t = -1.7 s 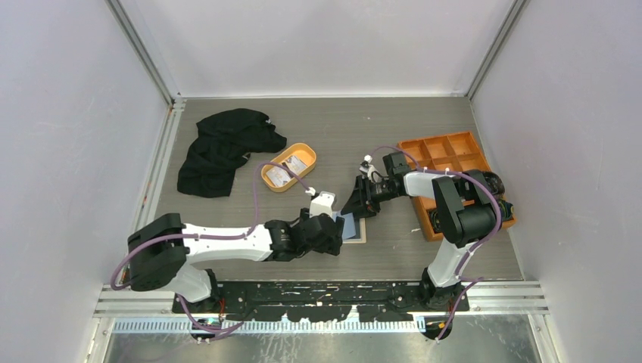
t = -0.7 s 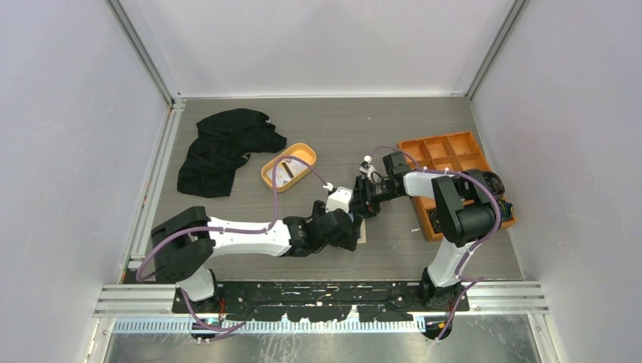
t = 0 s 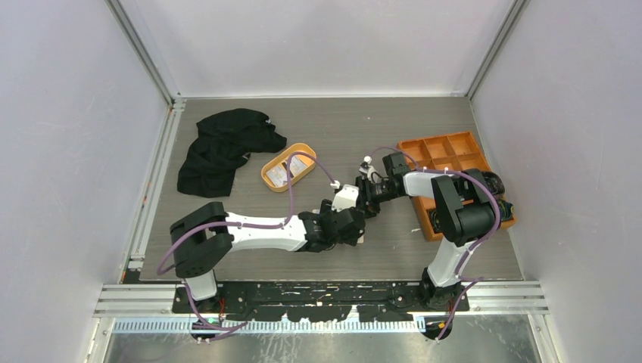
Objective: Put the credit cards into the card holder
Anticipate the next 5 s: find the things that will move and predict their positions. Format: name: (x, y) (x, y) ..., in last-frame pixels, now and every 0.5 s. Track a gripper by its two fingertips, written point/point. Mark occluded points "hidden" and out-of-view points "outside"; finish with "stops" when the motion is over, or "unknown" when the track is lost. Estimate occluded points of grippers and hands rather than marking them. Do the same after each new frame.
robot's left gripper: (334, 224)/(354, 230) (331, 227)/(349, 232) (333, 229)/(353, 235) (321, 228)/(340, 233) (326, 228)/(341, 233) (312, 213)/(326, 230) (318, 223)/(325, 244) (329, 222)/(335, 241) (331, 222)/(336, 236) (333, 227)/(336, 236) (335, 229)/(336, 232)

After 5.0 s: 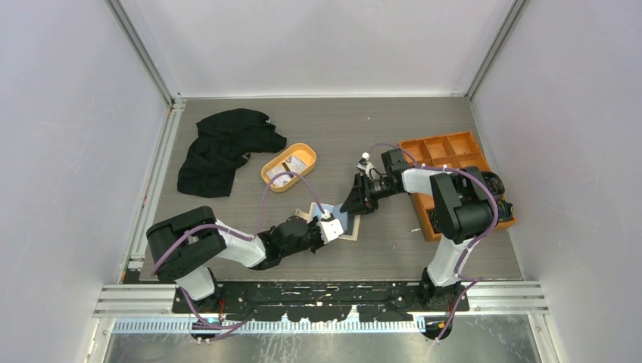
robot's left gripper: (335, 229)/(336, 233) (331, 231)/(331, 232) (325, 229)/(326, 229) (317, 224)/(321, 227) (297, 224)/(311, 231) (298, 235)/(312, 238) (317, 226)/(332, 227) (319, 222)/(333, 222) (320, 221)/(333, 221) (313, 226)/(326, 226) (312, 228)/(326, 227)

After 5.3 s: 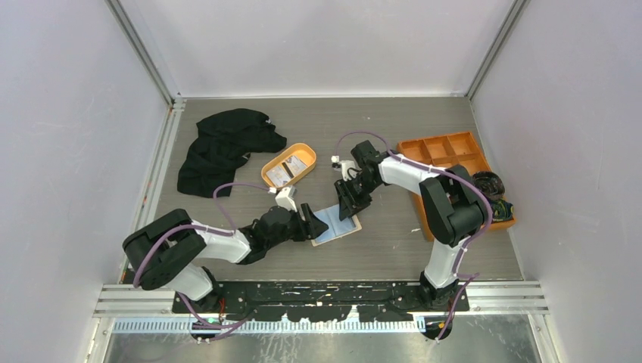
robot's left gripper: (314, 226)/(326, 225) (316, 225)/(327, 223) (318, 225)/(329, 223) (309, 227)/(323, 225) (286, 225)/(299, 226) (297, 235)/(310, 235) (311, 227)/(325, 226) (312, 227)/(326, 226) (314, 226)/(326, 225) stops
robot's right gripper: (340, 219)/(347, 217) (334, 219)/(341, 218) (327, 217)/(333, 218) (318, 224)/(324, 224) (299, 237)/(305, 234) (347, 209)/(353, 204) (341, 222)/(346, 220) (337, 224)/(342, 222) (331, 225)/(335, 224) stops

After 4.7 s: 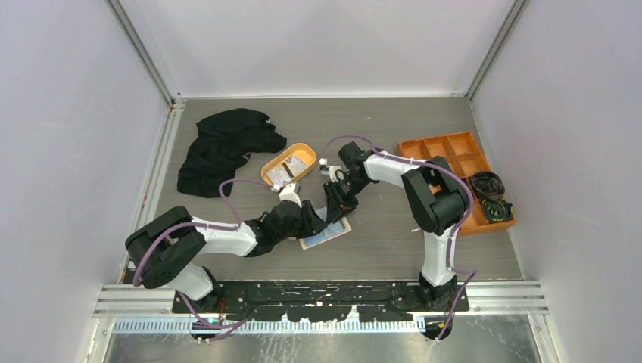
robot's left gripper: (316, 225)/(325, 223) (317, 222)/(322, 220) (319, 220)/(321, 219) (320, 220)/(321, 220) (324, 220)/(325, 220) (325, 220)/(326, 220) (325, 221)/(326, 220) (323, 222)/(326, 220) (313, 222)/(317, 220) (272, 213)/(288, 211) (268, 214)/(291, 213)
robot's right gripper: (328, 223)/(332, 222) (327, 223)/(332, 222) (327, 223)/(332, 222) (328, 213)/(333, 210) (333, 217)/(339, 216) (332, 216)/(340, 214) (328, 216)/(335, 215) (330, 217)/(332, 217) (326, 220)/(326, 220) (300, 235)/(308, 231) (315, 227)/(321, 218)

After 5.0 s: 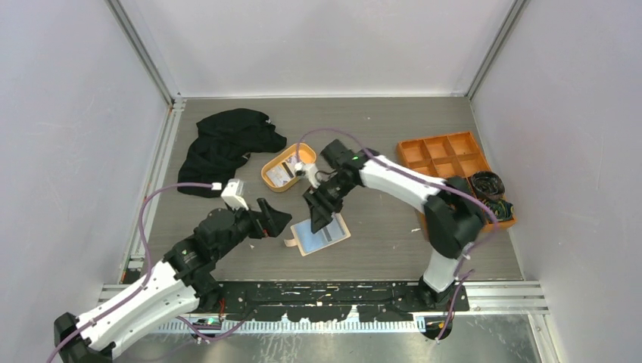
orange oval tray: (288, 166) (288, 166) (289, 167) (296, 170) (313, 178) (336, 188) (349, 193) (353, 193) (351, 187) (360, 190) (362, 190)
silver credit card with black stripe: (293, 166) (293, 166) (294, 167) (302, 170) (320, 179) (342, 189) (355, 194) (358, 193) (352, 187) (360, 191) (363, 191)
silver printed credit card: (279, 175) (279, 175) (280, 175) (285, 177) (302, 183) (324, 193) (336, 197) (339, 196) (338, 191) (347, 194) (350, 192)
robot's left gripper: (268, 215)/(291, 215) (253, 196)/(269, 186) (263, 191)/(274, 181) (275, 185)/(276, 184) (287, 189)/(289, 188) (312, 204)/(314, 203) (321, 203)/(323, 202) (324, 201)/(326, 200) (327, 200)/(329, 199) (331, 199)/(332, 198) (333, 195)/(334, 194)
robot's right gripper: (313, 230)/(319, 221) (302, 166)/(312, 154) (287, 173)/(298, 169) (283, 175)/(292, 173) (293, 178)/(306, 176) (324, 187)/(340, 185) (335, 186)/(351, 186) (332, 188)/(343, 190) (331, 179)/(336, 181) (337, 186)/(344, 188) (340, 189)/(347, 191)

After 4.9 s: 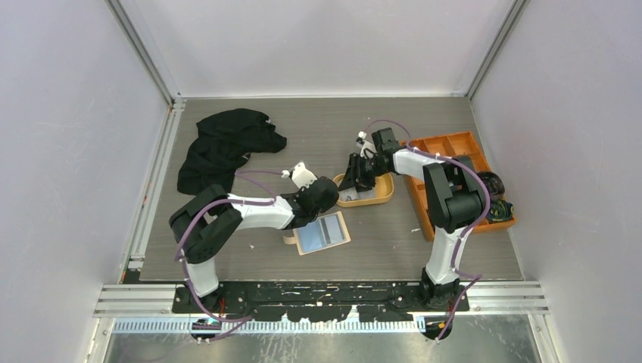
silver credit card with black stripe: (363, 191) (362, 191) (362, 190) (367, 185) (364, 180) (347, 193) (341, 198) (341, 199) (336, 206) (334, 207) (317, 213)
robot's left gripper: (333, 195)/(334, 194) (327, 197)/(333, 193) (315, 200)/(322, 198) (309, 215)/(319, 215) (318, 217)/(327, 221) (333, 211)/(340, 220) (344, 211)/(347, 216) (344, 213)/(345, 213) (338, 220)/(338, 220) (330, 209)/(332, 212) (318, 202)/(318, 203)
robot's right gripper: (340, 189)/(347, 191) (347, 185)/(353, 188) (354, 186)/(357, 188) (364, 184)/(364, 184) (367, 175)/(367, 175) (341, 192)/(341, 192) (337, 198)/(337, 198) (338, 200)/(338, 199) (340, 204)/(340, 203) (337, 202)/(337, 202) (341, 209)/(343, 201)

